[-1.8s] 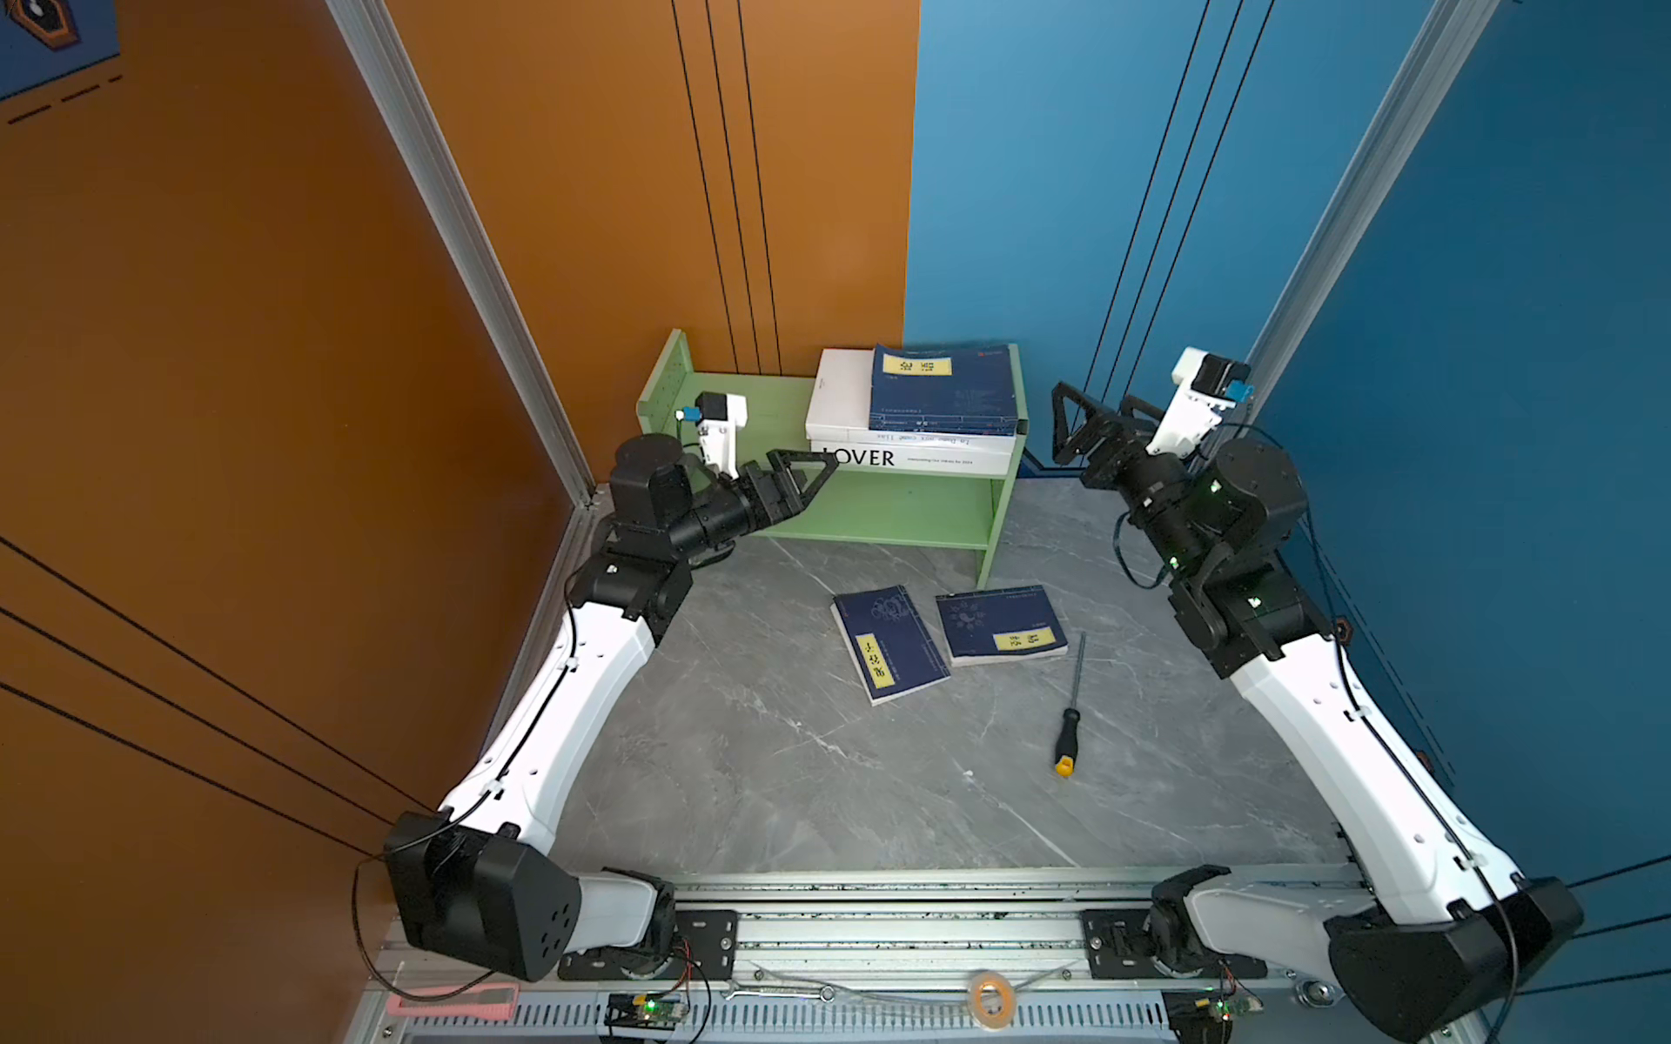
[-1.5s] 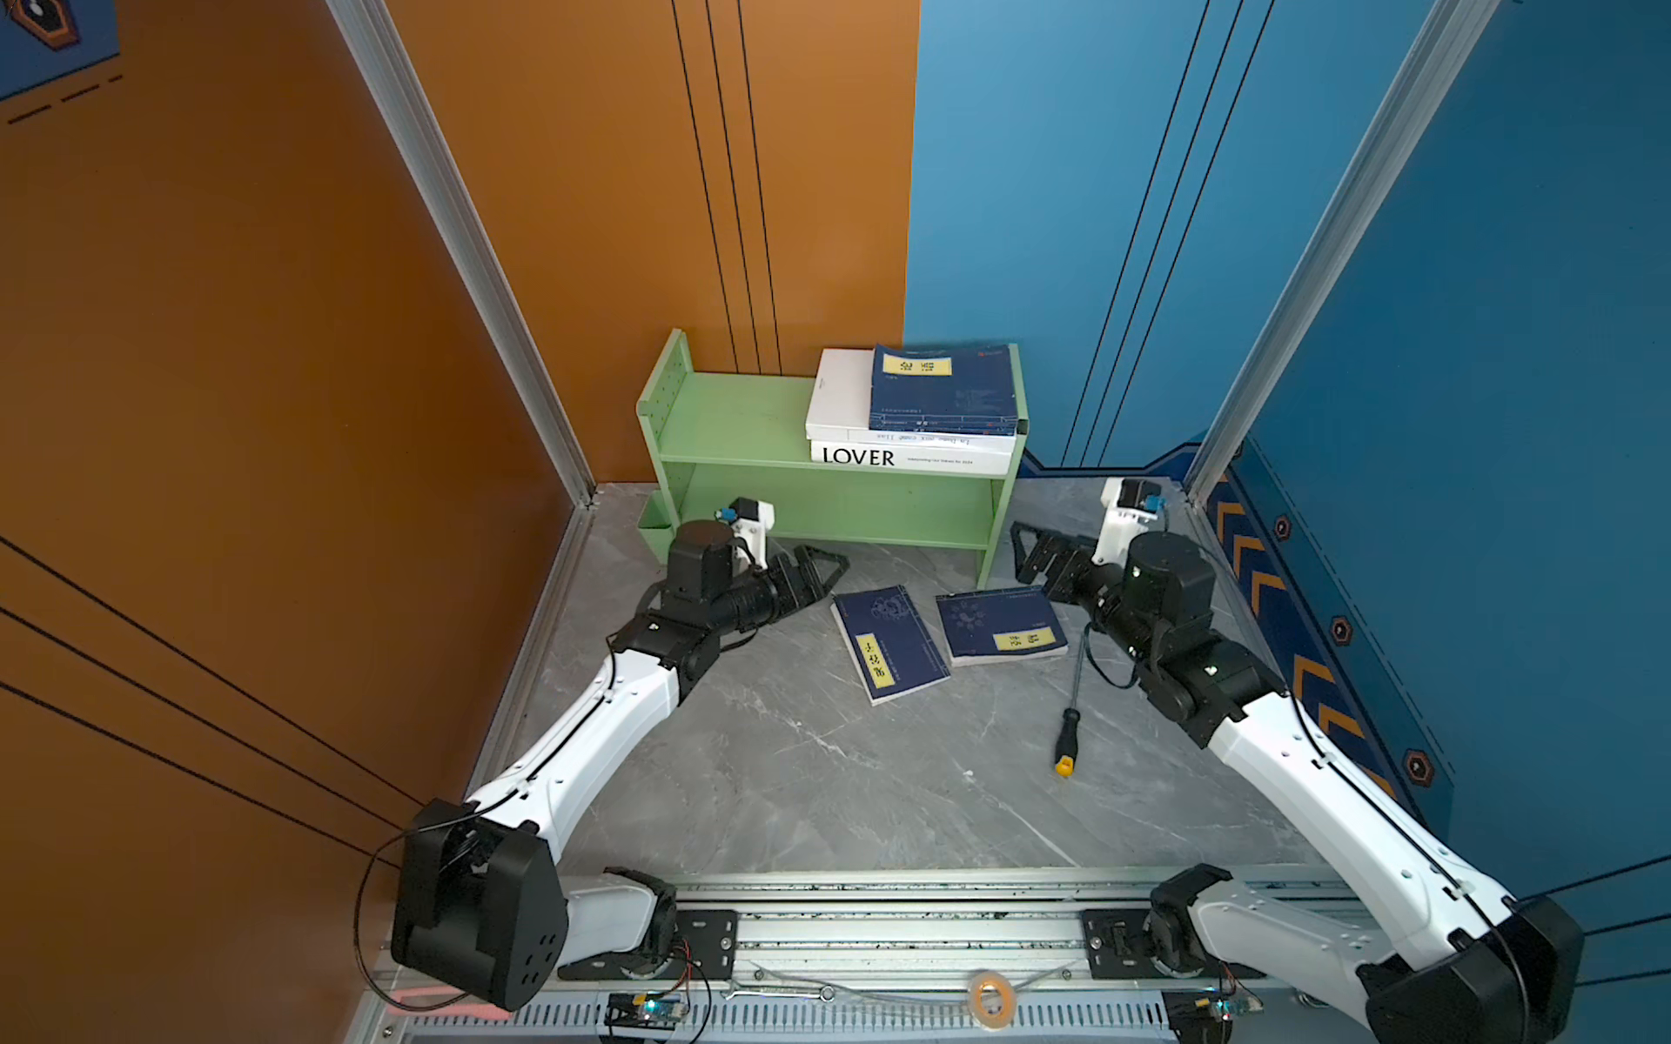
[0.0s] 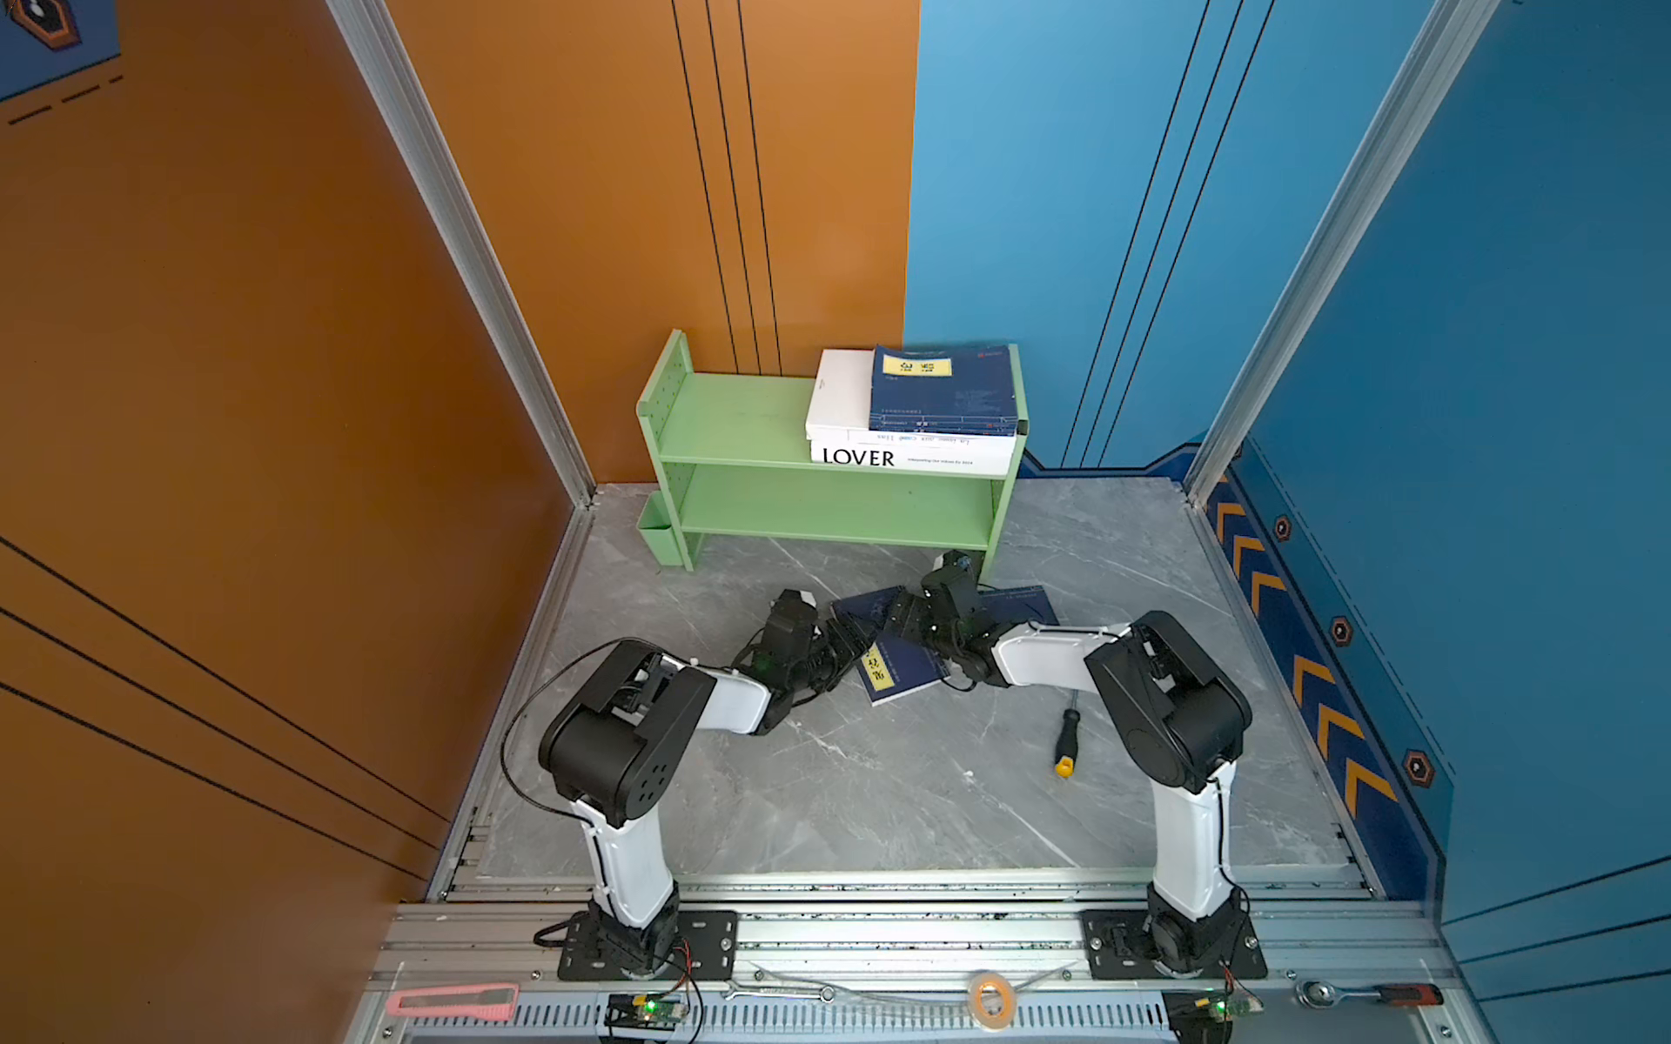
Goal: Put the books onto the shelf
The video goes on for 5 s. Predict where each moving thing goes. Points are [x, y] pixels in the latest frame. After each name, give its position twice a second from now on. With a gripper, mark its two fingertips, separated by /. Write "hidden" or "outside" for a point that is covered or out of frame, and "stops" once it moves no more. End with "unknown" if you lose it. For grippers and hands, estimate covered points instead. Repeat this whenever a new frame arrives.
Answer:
dark blue book with three-character yellow label: [890, 645] [845, 656] [799, 668] [803, 670] [834, 688] [849, 697] [849, 697] [849, 697] [834, 687] [826, 676] [828, 669]
robot's left gripper: [852, 653]/[876, 626] [776, 636]/[798, 604] [753, 627]/[783, 600] [786, 615]/[819, 593] [883, 635]/[918, 624] [871, 628]/[902, 615] [815, 708]/[845, 678] [804, 726]/[834, 690] [794, 722]/[819, 684] [797, 707]/[819, 675] [817, 683]/[827, 661]
robot's right gripper: [885, 608]/[930, 623] [830, 661]/[877, 671] [758, 697]/[806, 691] [848, 643]/[903, 645] [947, 620]/[1008, 632] [964, 620]/[1026, 633] [876, 620]/[932, 622] [840, 639]/[890, 637] [838, 669]/[874, 664] stops

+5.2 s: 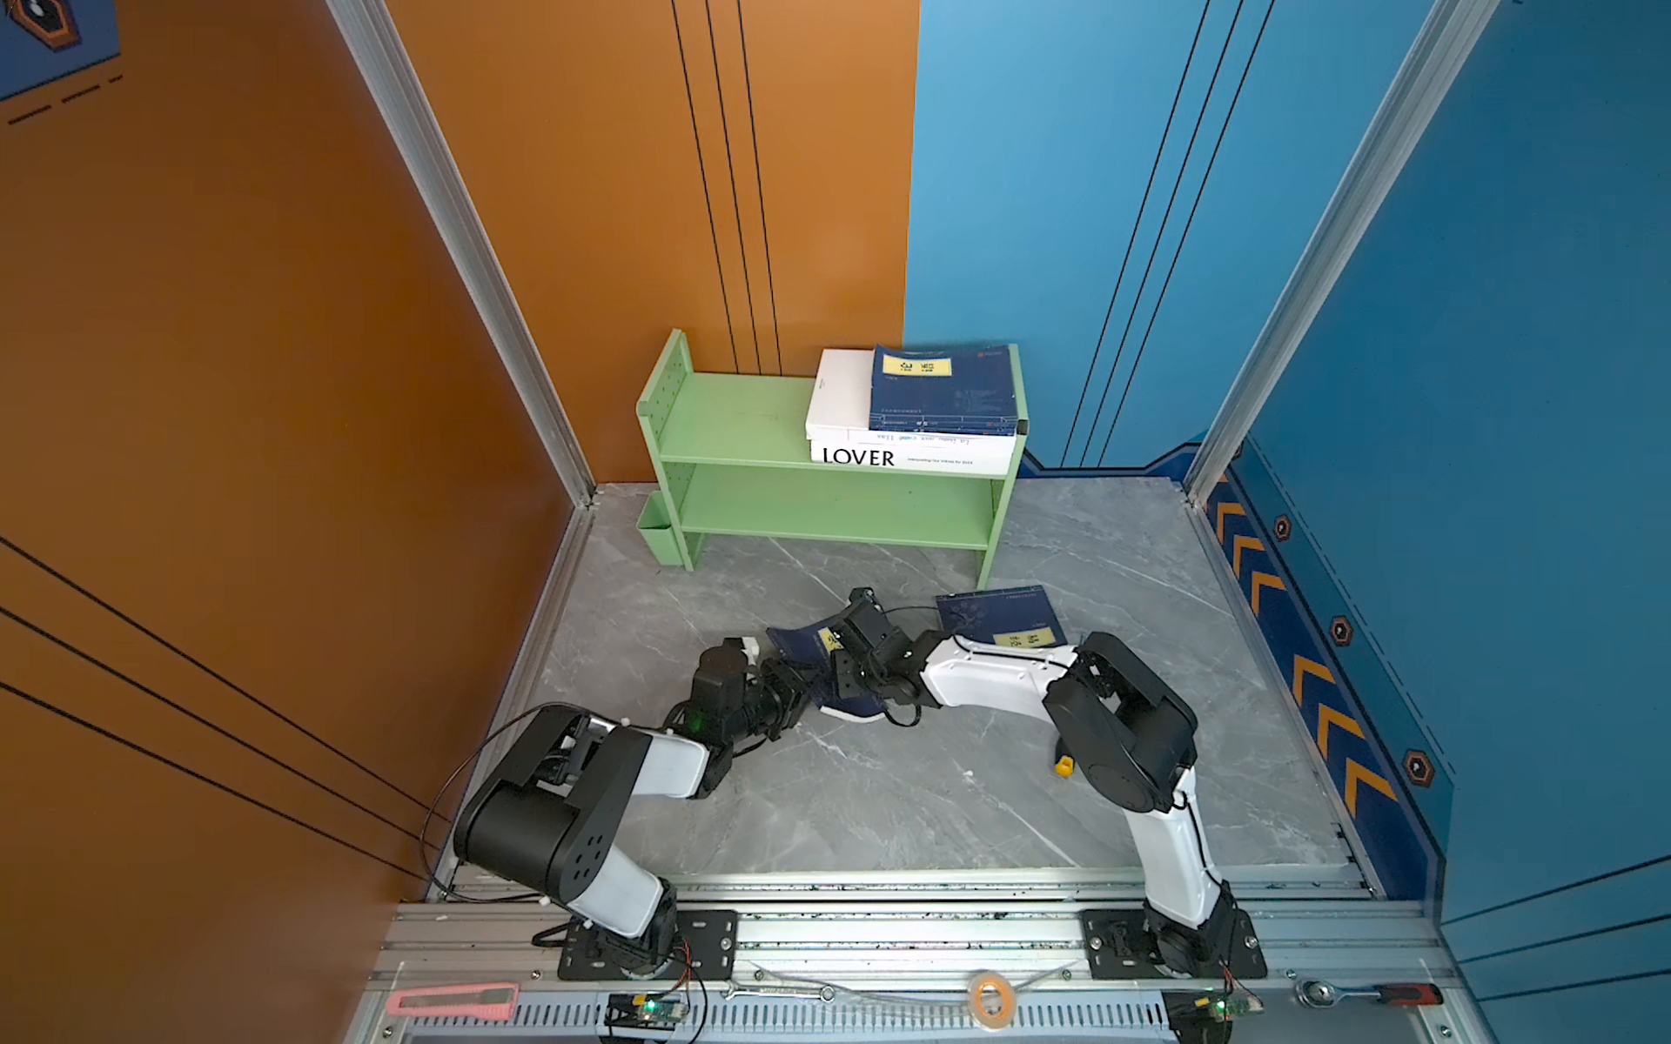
dark blue book with three-character yellow label: [828, 668] [827, 661] [795, 598] [760, 471] [840, 359] [894, 337] [915, 340] [939, 350] [974, 371] [984, 386] [981, 384]
robot's left gripper: [818, 685]/[825, 669] [826, 695]/[828, 691] [791, 626]/[795, 623] [731, 498]/[734, 497] [844, 386]/[847, 384] [895, 377]/[897, 375] [918, 377]/[920, 375] [913, 379]/[924, 364] [838, 387]/[844, 367] [883, 407]/[883, 392] [892, 406]/[893, 398]
robot's right gripper: [833, 674]/[866, 669] [837, 673]/[873, 669] [844, 588]/[901, 582] [938, 492]/[994, 478] [935, 434]/[968, 451] [923, 401]/[937, 426] [932, 384]/[933, 398] [949, 384]/[949, 387] [1023, 393]/[1023, 397] [1020, 412]/[1020, 415] [1017, 411]/[1017, 413]

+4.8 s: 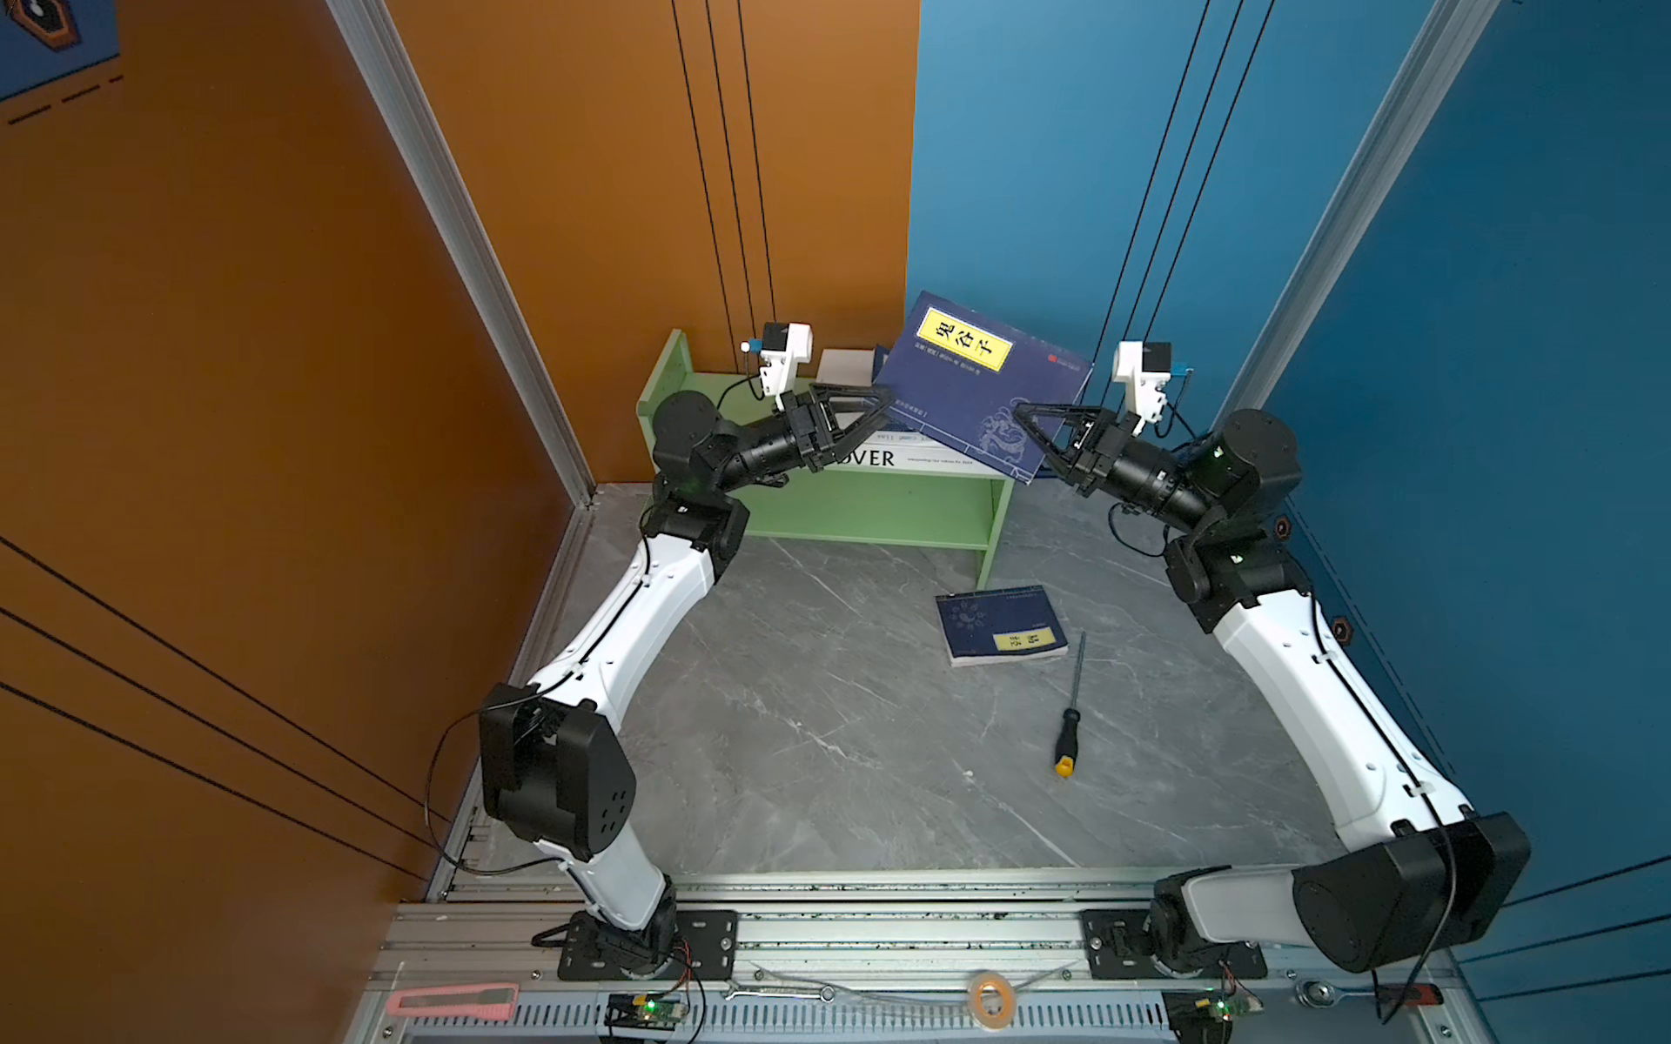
dark blue book with three-character yellow label: [982, 386] [979, 379] [943, 360] [942, 355] [945, 357] [947, 360] [946, 363] [945, 371] stops
robot's left gripper: [891, 409]/[892, 397] [892, 401]/[892, 399] [882, 387]/[883, 385] [890, 383]/[891, 379] [894, 384]/[896, 381] [899, 387]/[901, 383] [902, 388]/[904, 384] [902, 393]/[903, 390] [883, 406]/[890, 392] [833, 381]/[846, 364] [814, 445]/[848, 430]
robot's right gripper: [1017, 411]/[1017, 414] [1018, 408]/[1017, 411] [1037, 396]/[1061, 424] [1034, 404]/[1090, 430] [1021, 384]/[1082, 409] [1008, 387]/[1068, 411] [993, 387]/[1052, 410] [996, 393]/[1056, 417] [995, 399]/[1054, 422] [985, 400]/[1045, 421] [1013, 387]/[1082, 400]

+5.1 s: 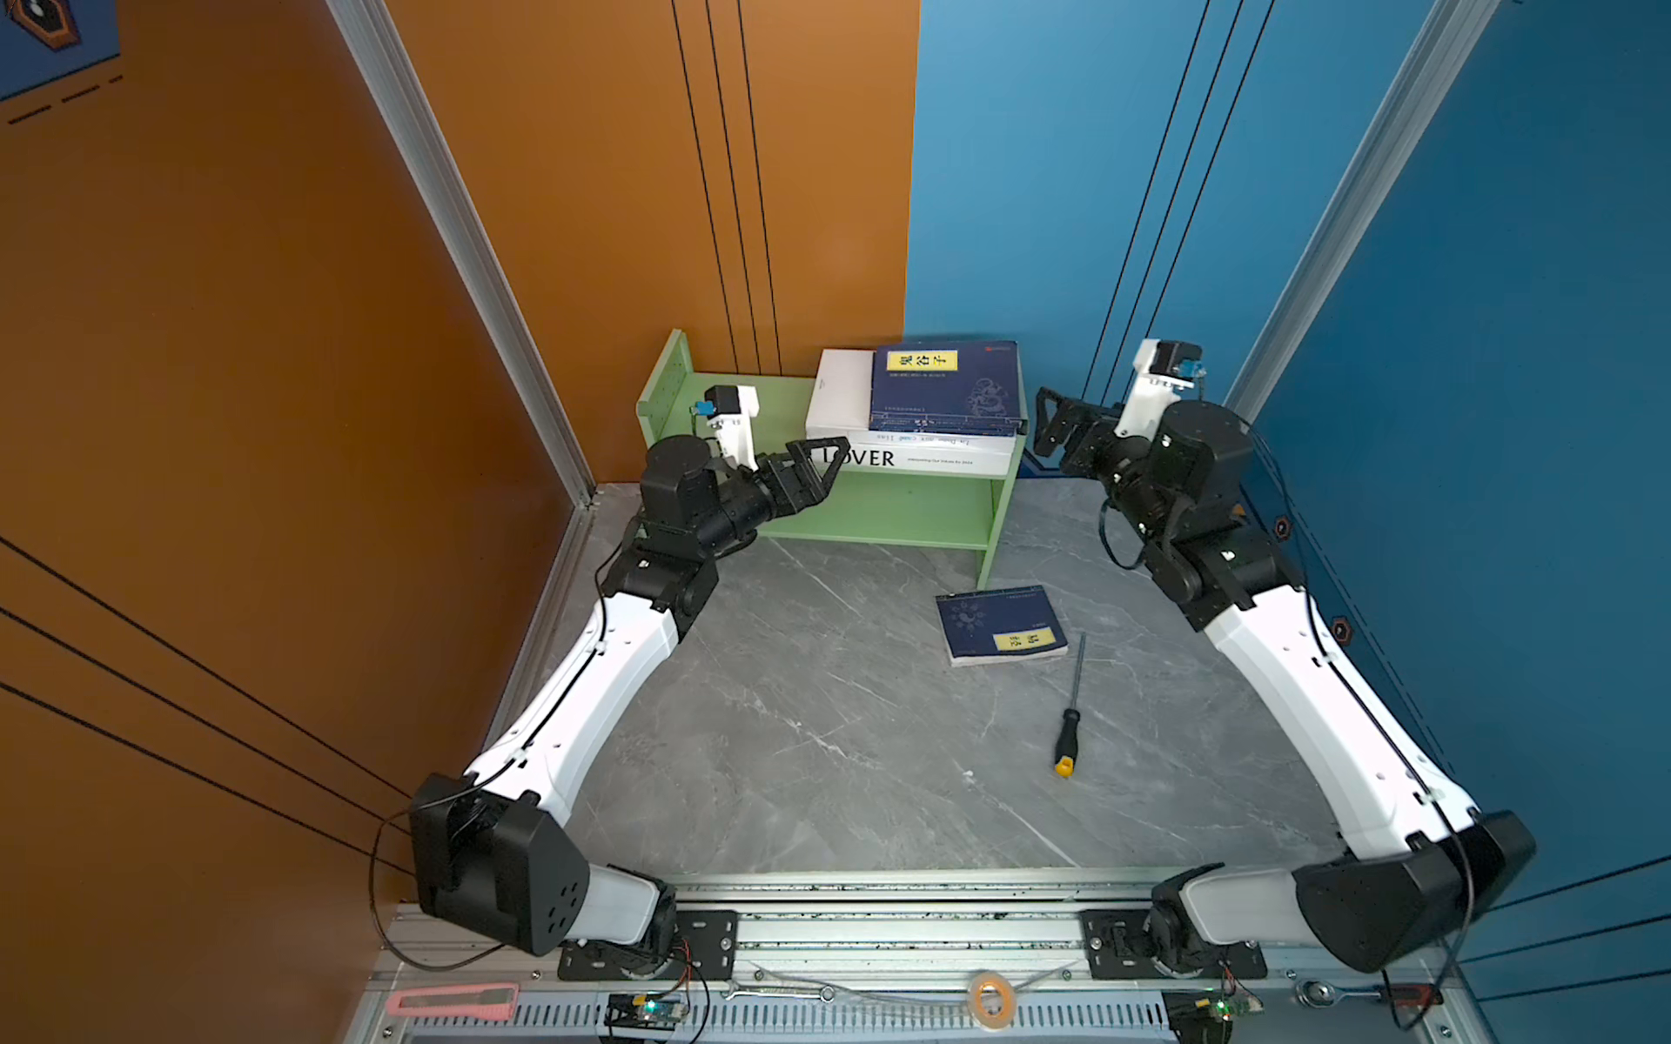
dark blue book with two-character yellow label: [1003, 624] [1003, 624] [1003, 624] [999, 624] [951, 632] [882, 637] [882, 637] [881, 637] [870, 647] [844, 684] [838, 686]
robot's left gripper: [808, 456]/[846, 444] [861, 567]/[911, 571] [878, 635]/[931, 637] [861, 635]/[914, 634] [820, 628]/[873, 619] [776, 633]/[826, 614] [788, 650]/[838, 629] [807, 638]/[855, 617] [819, 630]/[865, 609] [857, 632]/[896, 619] [832, 602]/[856, 579]
robot's right gripper: [1040, 393]/[1110, 408] [1074, 521]/[1135, 550] [1039, 577]/[1084, 606] [1018, 589]/[1059, 613] [972, 627]/[1008, 642] [851, 641]/[895, 645] [881, 627]/[927, 635] [884, 633]/[930, 641] [858, 654]/[903, 657] [769, 730]/[815, 716] [800, 691]/[855, 675]

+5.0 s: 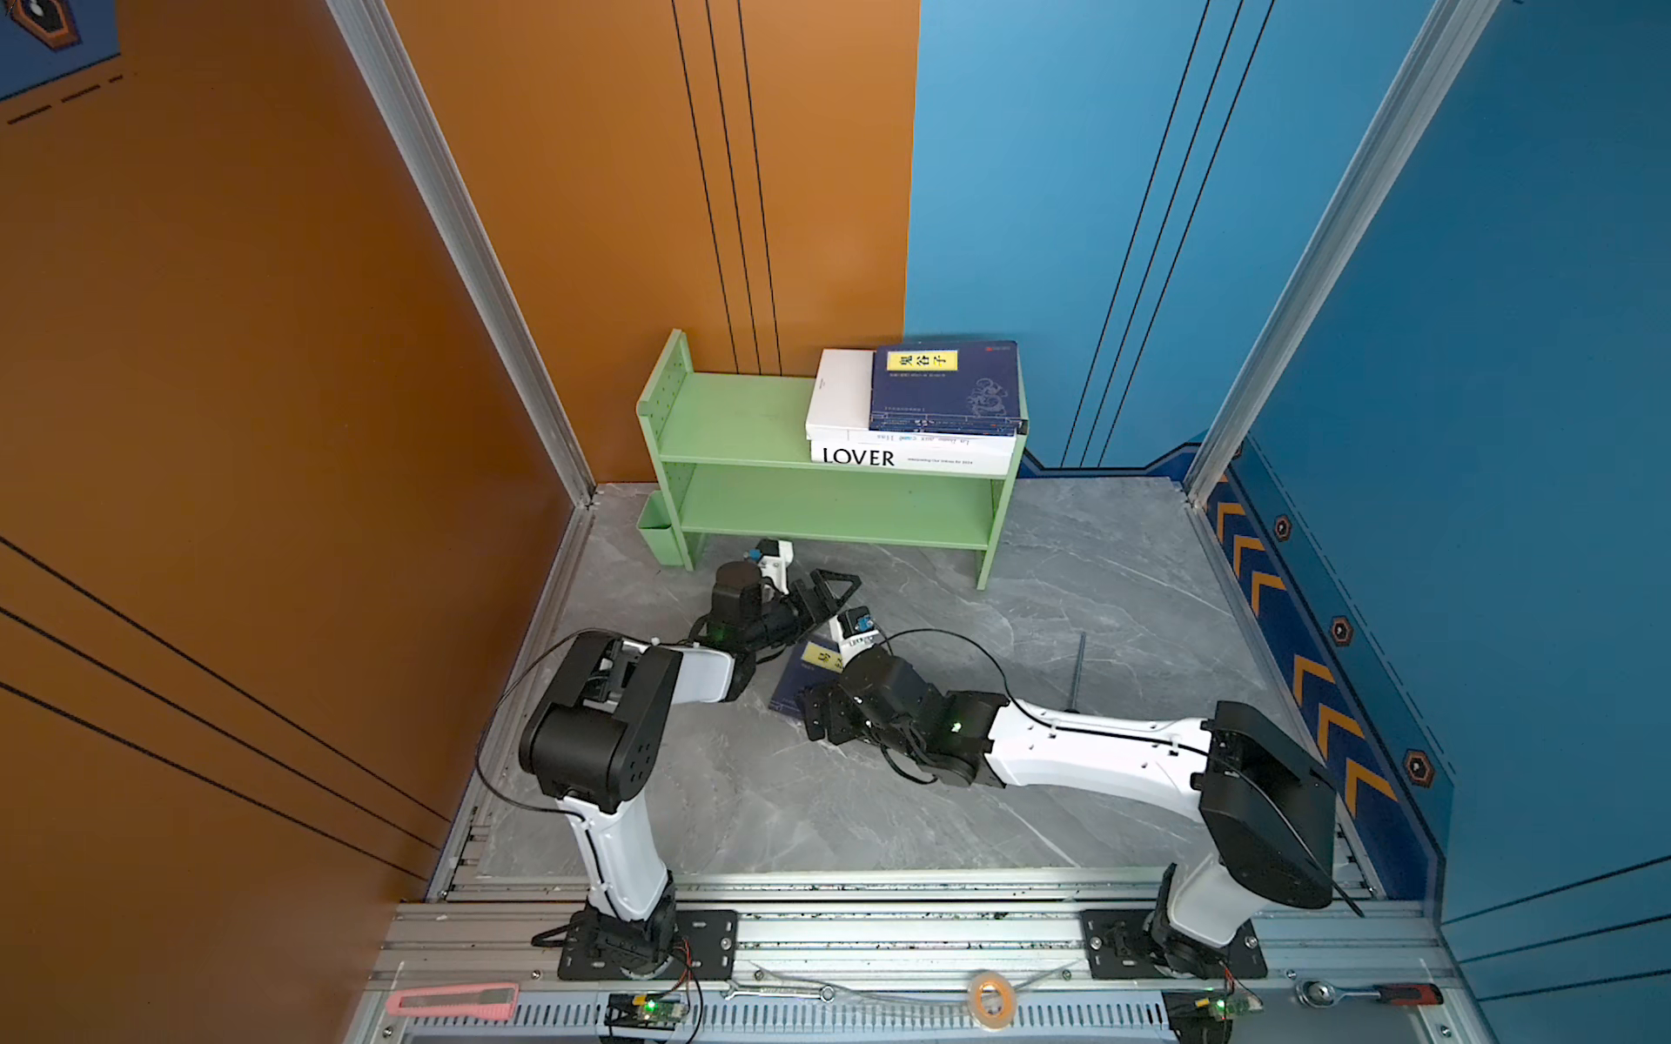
dark blue book with two-character yellow label: [838, 686] [838, 686] [838, 686] [833, 684] [820, 678] [812, 670] [808, 666] [804, 673] [757, 608] [736, 418] [839, 344]
robot's left gripper: [835, 605]/[860, 582] [778, 644]/[806, 607] [757, 739]/[785, 691] [780, 747]/[808, 698] [801, 719]/[825, 672] [807, 686]/[824, 649] [810, 684]/[819, 663] [808, 700]/[810, 696] [762, 646]/[765, 642] [746, 476]/[749, 475] [857, 393]/[859, 392]
robot's right gripper: [797, 693]/[850, 677] [851, 647]/[905, 641] [838, 657]/[884, 650] [834, 660]/[876, 654] [819, 657]/[856, 652] [803, 663]/[839, 659] [805, 660]/[840, 659] [818, 661]/[855, 661] [858, 579]/[911, 580] [938, 508]/[973, 516] [902, 458]/[909, 464]

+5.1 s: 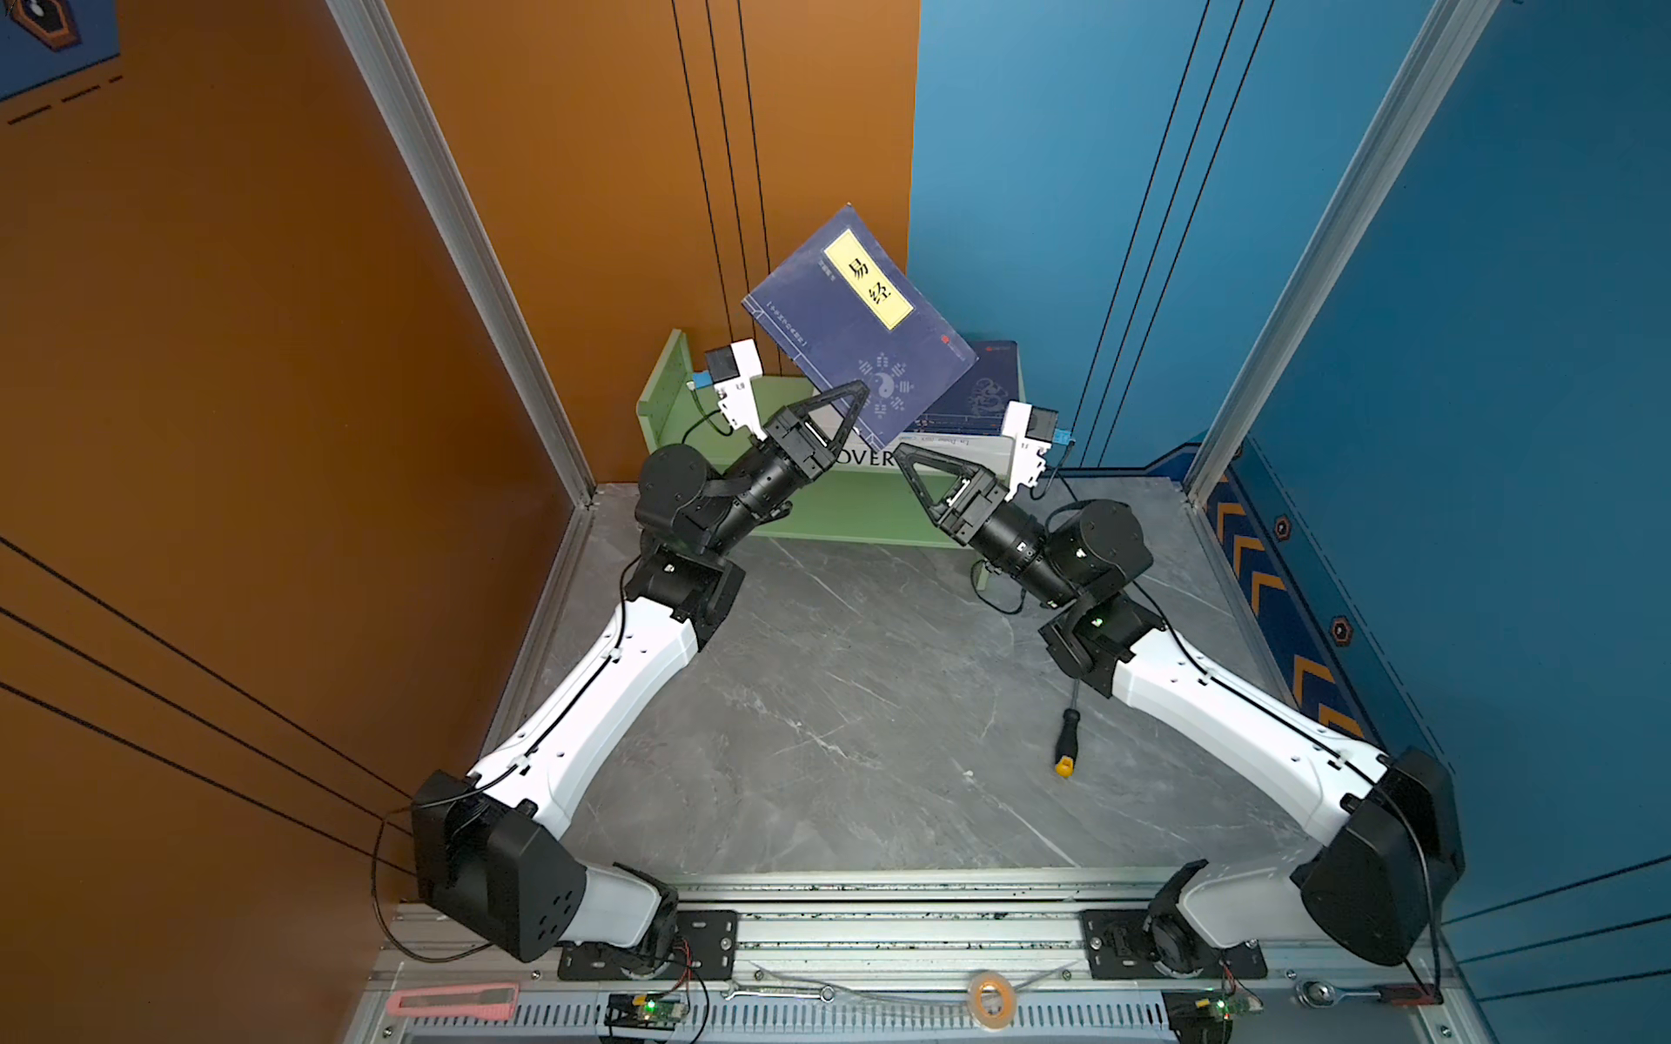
dark blue book with two-character yellow label: [859, 329] [865, 322] [876, 323] [892, 332] [950, 345] [975, 356] [973, 354] [963, 351] [948, 348] stops
robot's left gripper: [861, 388]/[863, 387] [872, 380]/[873, 378] [884, 384]/[884, 382] [880, 385]/[883, 378] [835, 358]/[834, 340] [871, 375]/[868, 365] [878, 378]/[877, 372] [891, 374]/[892, 372] [884, 358]/[885, 355] [894, 376]/[896, 373] [902, 379]/[904, 376]
robot's right gripper: [898, 449]/[903, 457] [878, 417]/[879, 425] [883, 412]/[883, 415] [891, 412]/[891, 413] [961, 425]/[961, 426] [991, 448]/[992, 448] [990, 443]/[990, 443] [1015, 408]/[1033, 424] [1063, 374]/[1118, 407] [1025, 370]/[1084, 399] [1021, 366]/[1079, 396]

